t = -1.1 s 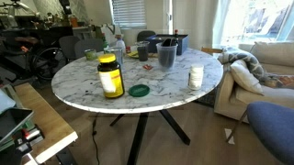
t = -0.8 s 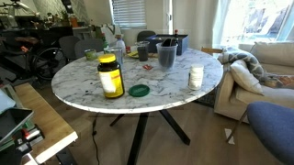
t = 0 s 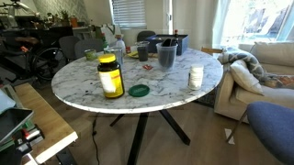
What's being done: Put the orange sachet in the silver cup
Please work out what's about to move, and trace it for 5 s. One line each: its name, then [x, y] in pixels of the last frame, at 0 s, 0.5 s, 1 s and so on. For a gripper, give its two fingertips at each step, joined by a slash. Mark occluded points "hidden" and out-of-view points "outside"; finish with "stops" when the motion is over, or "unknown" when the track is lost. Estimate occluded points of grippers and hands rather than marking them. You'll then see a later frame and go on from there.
orange sachet: [147, 67] [147, 67] [147, 67] [147, 67] [147, 67] [147, 67] [147, 67] [147, 67] [148, 66] [149, 66] [140, 55]
gripper: outside outside [124, 12]/[134, 7] [133, 25]/[145, 23] [137, 31]/[148, 27] [138, 58]/[147, 54] [140, 56]/[149, 52] [142, 62]/[150, 59] [144, 65]/[151, 62] [146, 67]/[149, 66] [142, 59]/[142, 59]

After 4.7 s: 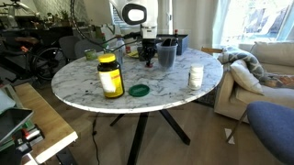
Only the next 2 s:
orange sachet: [149, 66] [136, 49] [119, 39] [111, 37] hidden
gripper: [148, 66]/[148, 66] [137, 52]/[137, 52] [115, 36]/[115, 36] [109, 37]/[109, 37] [109, 38]/[111, 38]

